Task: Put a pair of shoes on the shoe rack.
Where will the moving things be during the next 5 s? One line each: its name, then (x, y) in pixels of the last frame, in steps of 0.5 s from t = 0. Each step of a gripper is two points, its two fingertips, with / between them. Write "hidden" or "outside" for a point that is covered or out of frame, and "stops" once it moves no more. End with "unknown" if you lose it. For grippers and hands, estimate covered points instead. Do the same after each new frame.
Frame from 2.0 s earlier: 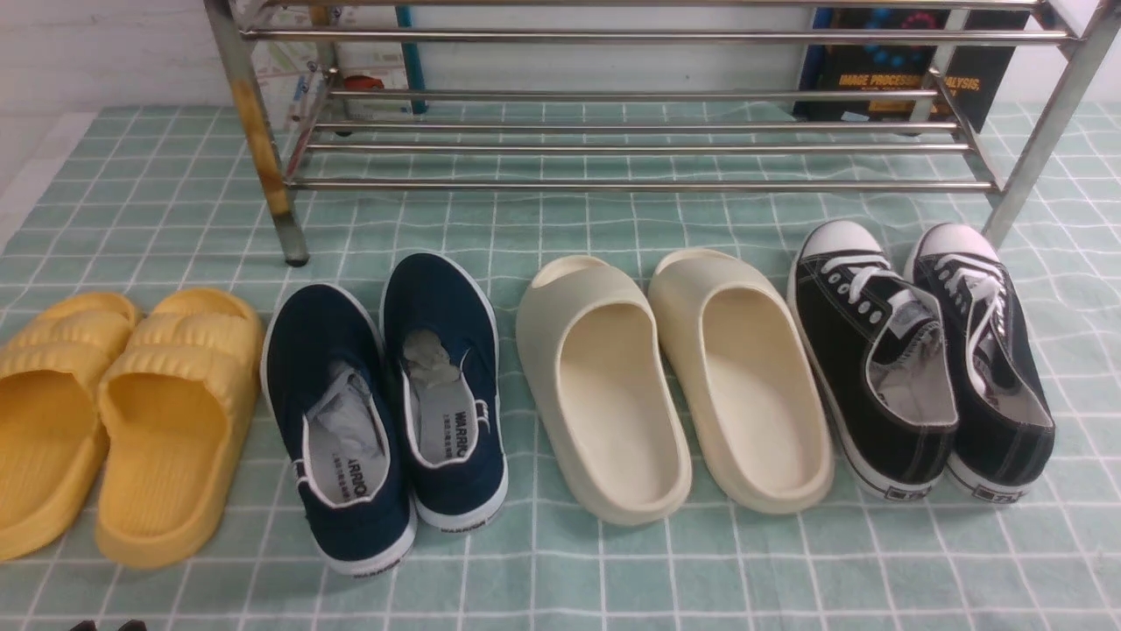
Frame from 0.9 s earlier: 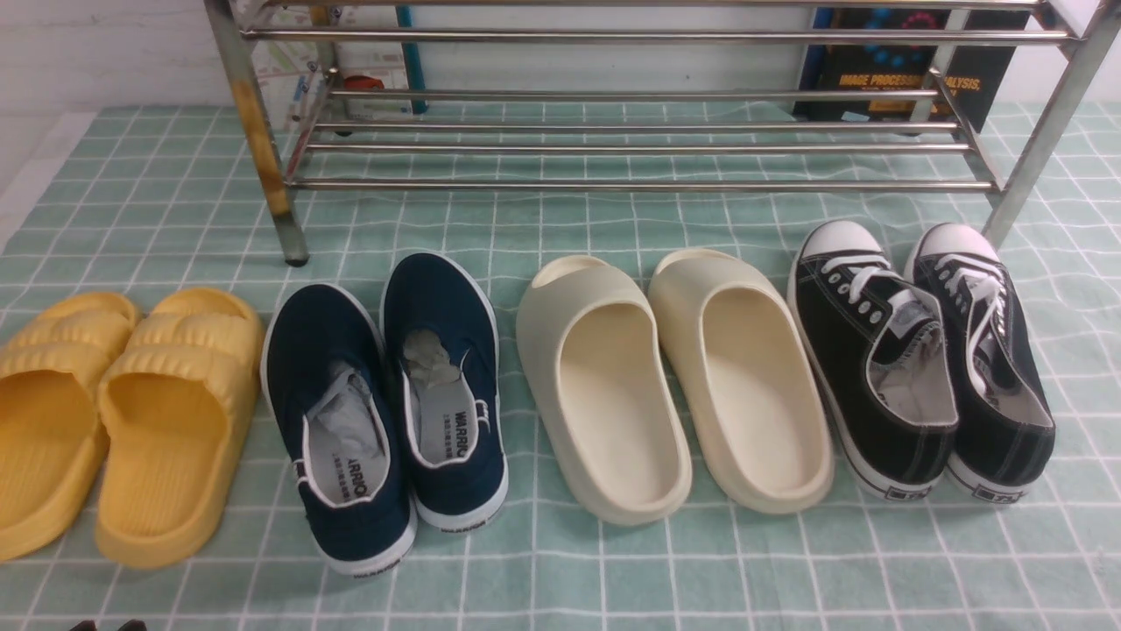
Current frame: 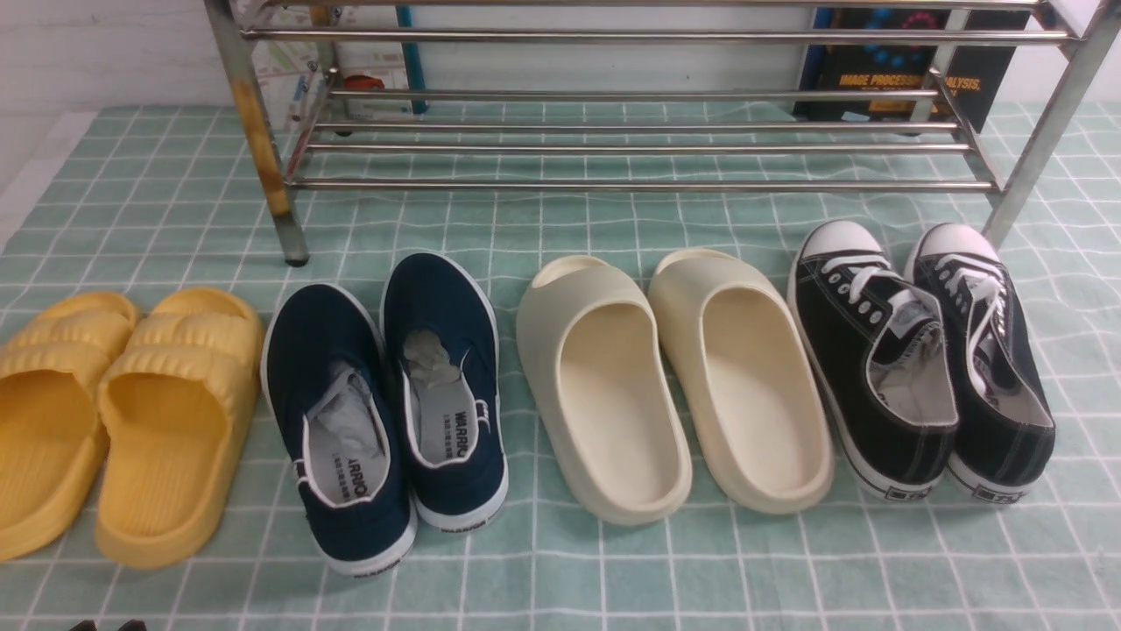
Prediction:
black lace-up sneaker: (872, 359) (872, 359) (872, 359) (872, 359) (880, 343) (860, 266) (821, 177) (804, 141) stops
black lace-up sneaker: (979, 359) (979, 359) (979, 359) (979, 359) (979, 359) (979, 359) (979, 359) (979, 359) (979, 359) (986, 360) (1002, 362)
robot's right gripper: outside outside outside (867, 375)/(909, 364) (861, 396)/(862, 396) (861, 268)/(863, 267) (790, 182)/(792, 181) (769, 153)/(787, 147) (790, 112)/(851, 97) (931, 343)/(999, 331) (959, 384)/(968, 384)

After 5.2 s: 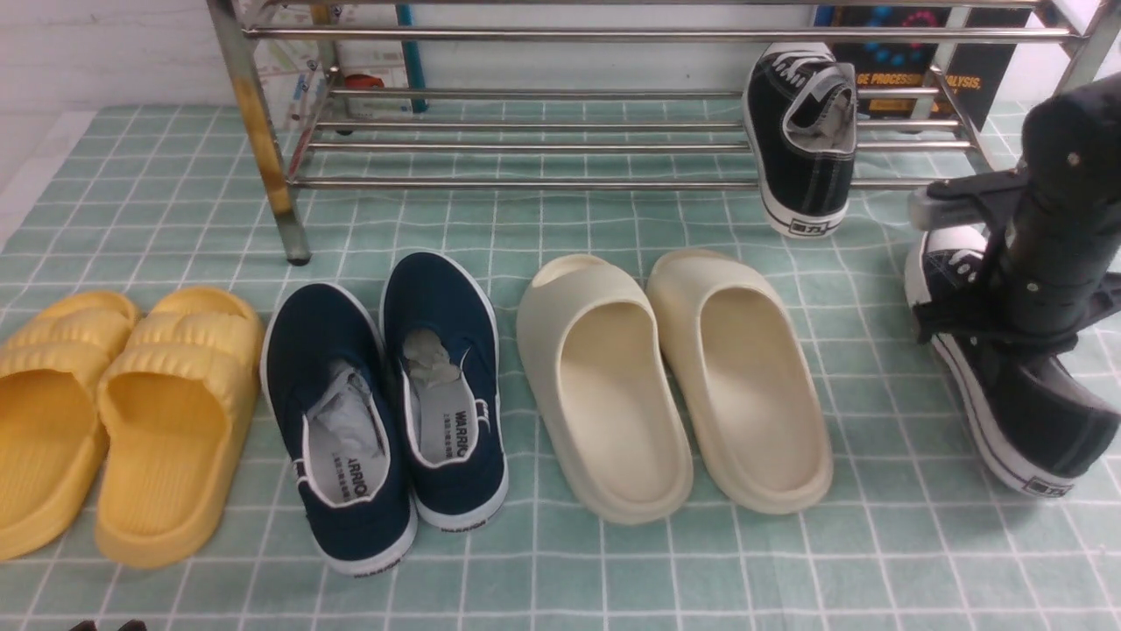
black lace-up sneaker: (1009, 363) (981, 181) (930, 146) stops
robot's right gripper: (987, 372)/(991, 372) (963, 194)/(966, 194) (915, 150)/(918, 150) (888, 131)/(930, 125) outside outside outside outside outside outside outside

